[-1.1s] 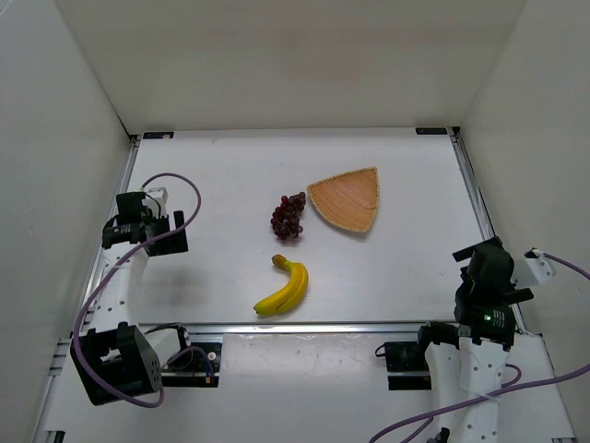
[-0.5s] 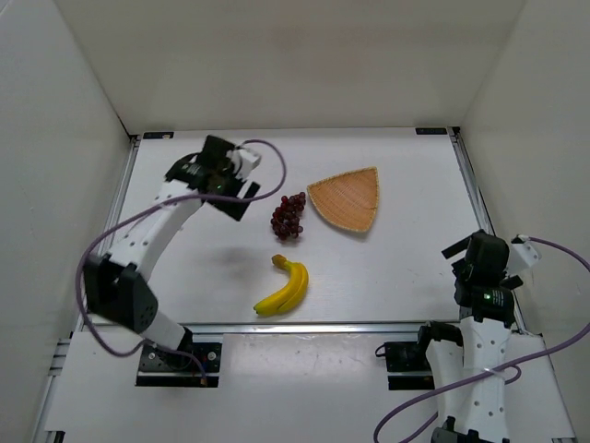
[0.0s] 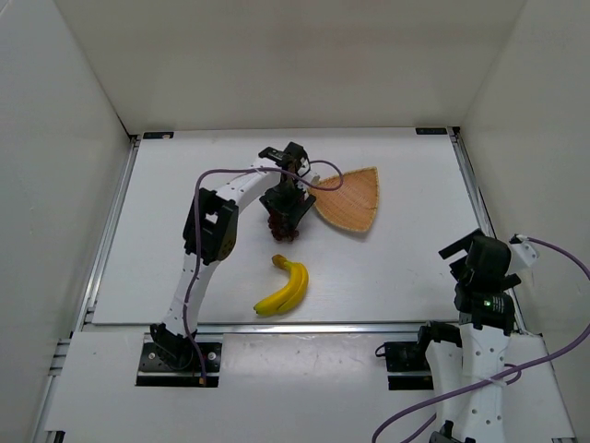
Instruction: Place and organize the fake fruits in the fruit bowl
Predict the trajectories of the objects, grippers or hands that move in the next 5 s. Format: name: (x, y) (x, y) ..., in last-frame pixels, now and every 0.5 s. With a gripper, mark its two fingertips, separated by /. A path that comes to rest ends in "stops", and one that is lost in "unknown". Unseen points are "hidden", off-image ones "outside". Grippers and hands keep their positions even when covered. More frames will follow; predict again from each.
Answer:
dark red grape bunch: (286, 218) (282, 211) (317, 168) (338, 186) stops
yellow banana bunch: (287, 289) (287, 289) (287, 289) (287, 289) (287, 289) (287, 289) (289, 293) (308, 262) (352, 217) (360, 200) (356, 202)
robot's left gripper: (273, 214)/(294, 228) (275, 215)/(284, 222) (310, 159)/(319, 169) (328, 173)/(344, 194) (301, 141)/(323, 164) (204, 159)/(234, 173) (198, 171)/(228, 182) (189, 176)/(220, 185) (177, 180)/(208, 188) (173, 182)/(204, 190) (158, 185)/(190, 190)
robot's right gripper: (453, 249)/(476, 278) (451, 251)/(475, 279) (450, 247)/(474, 274) (446, 245)/(471, 271) (388, 236)/(417, 249) (277, 255)/(307, 253) (287, 282)/(309, 276) (313, 239)/(329, 239) (369, 195)/(385, 197) (364, 186)/(386, 190) (404, 169)/(436, 181)

